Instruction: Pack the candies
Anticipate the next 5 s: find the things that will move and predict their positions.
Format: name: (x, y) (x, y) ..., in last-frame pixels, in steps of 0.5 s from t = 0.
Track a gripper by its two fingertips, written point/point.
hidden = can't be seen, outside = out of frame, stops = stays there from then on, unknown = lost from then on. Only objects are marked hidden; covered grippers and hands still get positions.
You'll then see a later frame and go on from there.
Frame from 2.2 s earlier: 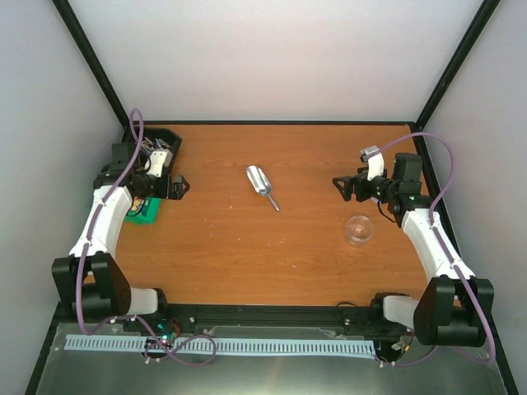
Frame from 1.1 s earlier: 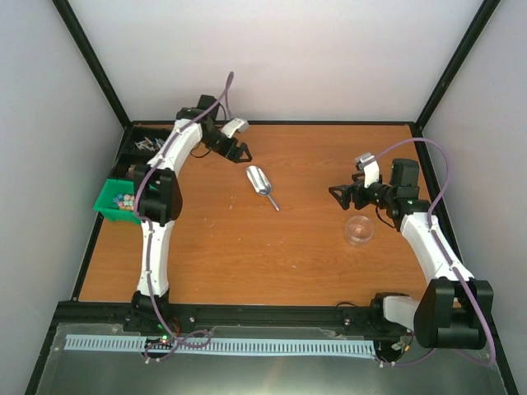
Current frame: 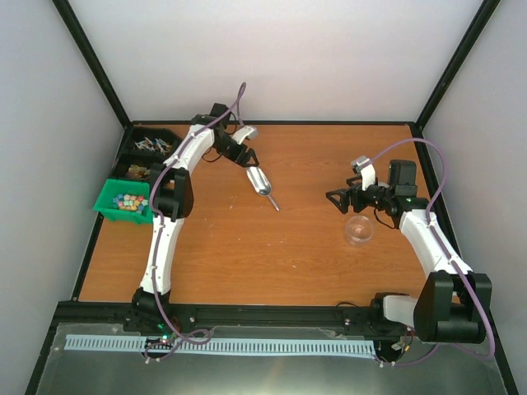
metal scoop: (261, 184) (261, 184) (263, 186) (265, 181) (267, 170) (269, 170) (270, 169) (270, 170) (270, 170) (270, 169) (293, 161)
robot's left gripper: (247, 160)/(258, 166) (252, 164)/(257, 167) (256, 170)/(256, 170) (255, 171)/(256, 171) (252, 153)/(252, 153) (251, 159)/(252, 159) (252, 158)/(252, 158) (253, 160)/(253, 160) (253, 160)/(253, 160) (251, 159)/(251, 158) (211, 143)/(227, 142)
robot's right gripper: (327, 195)/(347, 182) (327, 195)/(347, 183) (328, 194)/(348, 182) (333, 171)/(356, 157) (311, 174)/(332, 156) (289, 192)/(302, 168) (286, 189)/(291, 177) (286, 184)/(290, 176) (286, 182)/(289, 176) (288, 179)/(289, 178) (306, 172)/(307, 171)

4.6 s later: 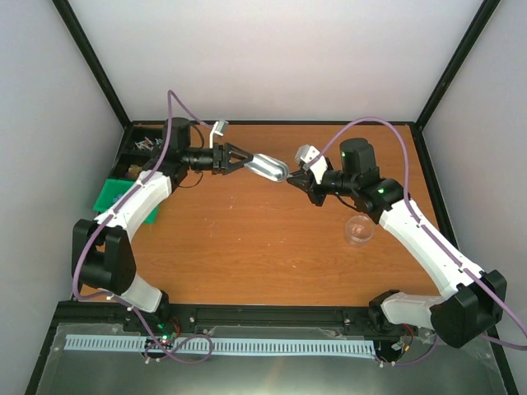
metal scoop: (270, 169) (299, 159) (313, 161) (315, 161) (324, 162) (336, 163) (354, 172) (362, 184) (330, 193) (289, 204) (277, 202)
joined green and black candy bins: (138, 175) (138, 175) (138, 175) (138, 175) (167, 184) (205, 196) (230, 205) (241, 209) stops
robot's left gripper: (249, 161)/(252, 157) (194, 143)/(214, 143) (156, 163)/(180, 164) (159, 171)/(181, 173) (176, 181)/(195, 184) (223, 199)/(240, 203) (262, 213)/(279, 219) (264, 198)/(283, 210) (208, 172)/(228, 177) (197, 201)/(214, 206) (210, 193)/(223, 198)
robot's right gripper: (289, 179)/(290, 177) (313, 171)/(314, 170) (330, 174)/(331, 173) (330, 173)/(331, 172) (336, 170)/(337, 169) (349, 172)/(350, 171) (365, 182)/(366, 181) (382, 198)/(383, 197) (347, 198)/(348, 197) (299, 213)/(299, 212) (289, 201)/(290, 200)

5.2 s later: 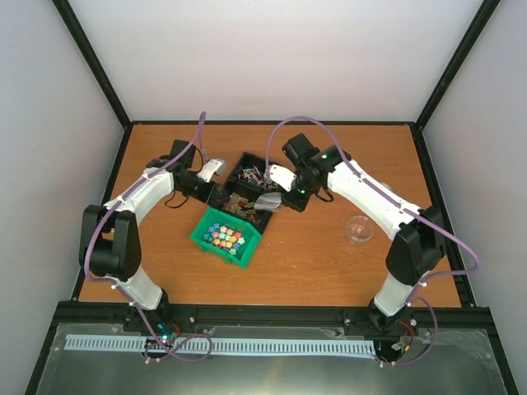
metal scoop: (271, 201) (272, 202) (272, 204) (274, 206) (274, 205) (267, 206) (260, 204) (251, 204) (253, 203) (257, 199) (260, 198)
robot's left gripper: (218, 195)/(229, 199) (226, 209)/(234, 213) (205, 198)/(219, 201) (221, 208)/(230, 211) (222, 204)/(231, 208) (224, 202)/(231, 205) (228, 202)/(230, 203) (229, 202)/(231, 203) (229, 201)/(231, 202) (225, 200)/(227, 201) (224, 200)/(226, 200)
robot's right gripper: (285, 204)/(286, 202) (283, 203)/(284, 202) (284, 206)/(284, 204) (286, 206)/(286, 205) (288, 204)/(288, 203) (279, 204)/(280, 203) (271, 207)/(271, 205) (262, 209)/(263, 208) (266, 209)/(266, 208) (269, 207)/(269, 206) (276, 209)/(277, 208)

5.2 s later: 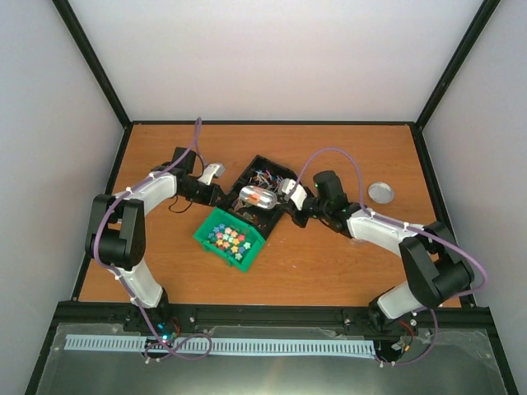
metal scoop: (261, 197) (264, 194) (266, 200) (267, 207) (259, 205) (250, 204) (246, 203) (251, 200) (256, 199) (287, 193) (335, 197)
robot's right gripper: (278, 205)/(278, 204) (283, 203)/(283, 202) (284, 205)/(284, 203) (283, 211)/(283, 209) (273, 208)/(273, 207) (259, 206)/(260, 205) (259, 214)/(259, 213) (265, 207)/(266, 206) (274, 207)/(275, 206) (301, 196)/(301, 195) (354, 207)/(355, 206)

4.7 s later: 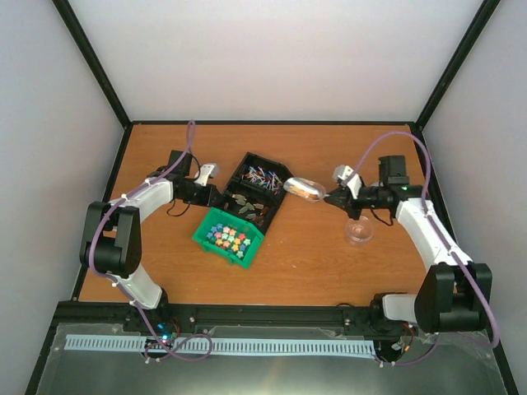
metal scoop: (307, 190) (355, 205) (380, 219) (383, 228) (384, 230) (383, 229) (383, 227) (364, 220) (306, 207) (272, 204) (260, 207)
robot's right gripper: (326, 199)/(326, 197) (379, 214)/(380, 213) (397, 232)/(398, 231) (403, 238)/(404, 237) (401, 238)/(402, 237) (399, 238)/(400, 236) (401, 234)/(402, 232) (397, 220)/(397, 219) (323, 199)/(324, 198) (285, 204)/(285, 203) (276, 208)/(277, 207)

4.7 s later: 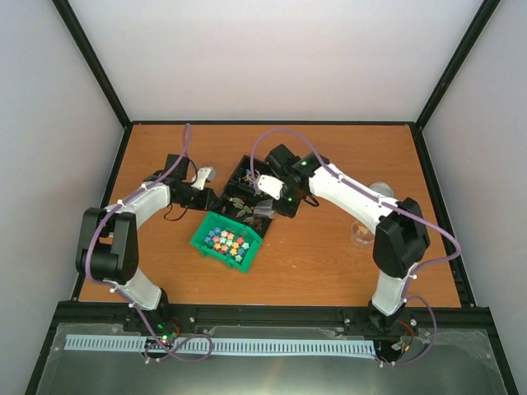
metal scoop: (266, 207) (255, 206) (245, 205) (242, 206) (246, 207) (251, 203) (256, 196) (259, 199) stops
robot's right gripper: (280, 210)/(280, 209) (270, 209)/(271, 208) (257, 206)/(258, 204) (255, 215)/(255, 214) (260, 208)/(261, 207) (270, 212)/(271, 211) (273, 202)/(274, 200) stops

